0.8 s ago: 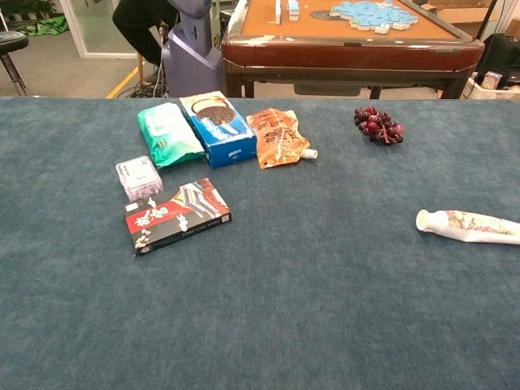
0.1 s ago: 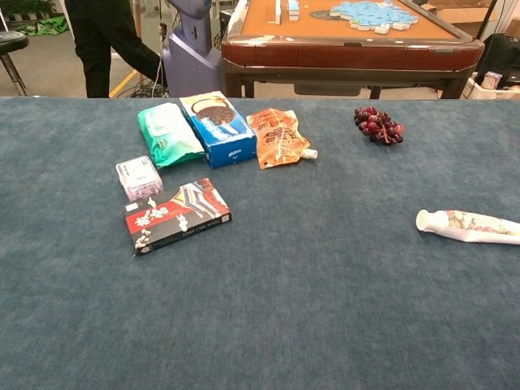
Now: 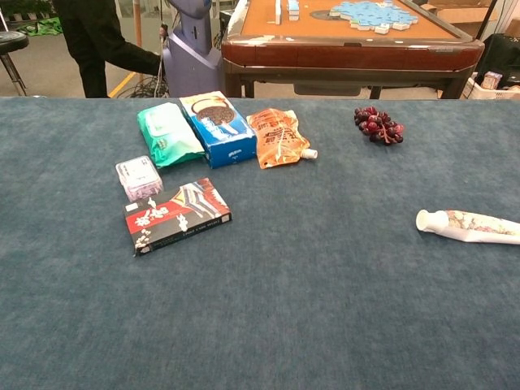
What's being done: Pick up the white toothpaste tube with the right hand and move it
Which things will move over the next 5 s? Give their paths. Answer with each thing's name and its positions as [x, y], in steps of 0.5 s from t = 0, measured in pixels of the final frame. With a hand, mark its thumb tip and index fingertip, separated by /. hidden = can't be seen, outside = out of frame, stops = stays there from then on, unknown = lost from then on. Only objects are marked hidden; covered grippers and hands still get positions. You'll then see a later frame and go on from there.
white floral toothpaste tube: [476, 227] [476, 227] [476, 227] [476, 227] [476, 227] [483, 231] [470, 228] [422, 185] [389, 166] [361, 174] [335, 189]
left robot hand: outside outside outside outside outside outside outside outside [5, 182]/[77, 113] [57, 194]/[138, 130] [117, 218]/[206, 170]
right robot hand: outside [518, 195]/[516, 146] [510, 226]/[481, 175] [482, 235]/[460, 193] [463, 243]/[448, 209] [466, 243]/[457, 213] [438, 228]/[432, 197] [394, 185]/[383, 151] [367, 174]/[342, 143] [343, 189]/[307, 162] [316, 206]/[280, 180]

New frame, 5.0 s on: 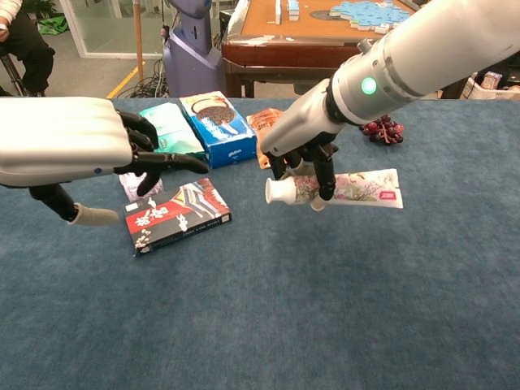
white floral toothpaste tube: [335, 189] [310, 192] [299, 193] [292, 190] [292, 190] [292, 190] [292, 190] [304, 192] [339, 195] [355, 210] [346, 219]
left robot hand: [117, 218]/[206, 170] [133, 223]/[224, 186] [143, 220]/[233, 184] [146, 228]/[236, 190] [141, 228]/[232, 191] [136, 228]/[226, 191] [129, 227]/[217, 191] [120, 224]/[208, 185] [92, 214]/[179, 169] [72, 221]/[162, 173] [58, 212]/[139, 157]
right robot hand: [316, 206]/[280, 180] [291, 206]/[258, 180] [280, 208]/[248, 181] [274, 204]/[241, 178] [272, 205]/[240, 178] [271, 206]/[239, 179] [274, 207]/[243, 180] [286, 208]/[254, 180] [324, 211]/[291, 185] [346, 223]/[312, 200] [365, 197]/[314, 162]

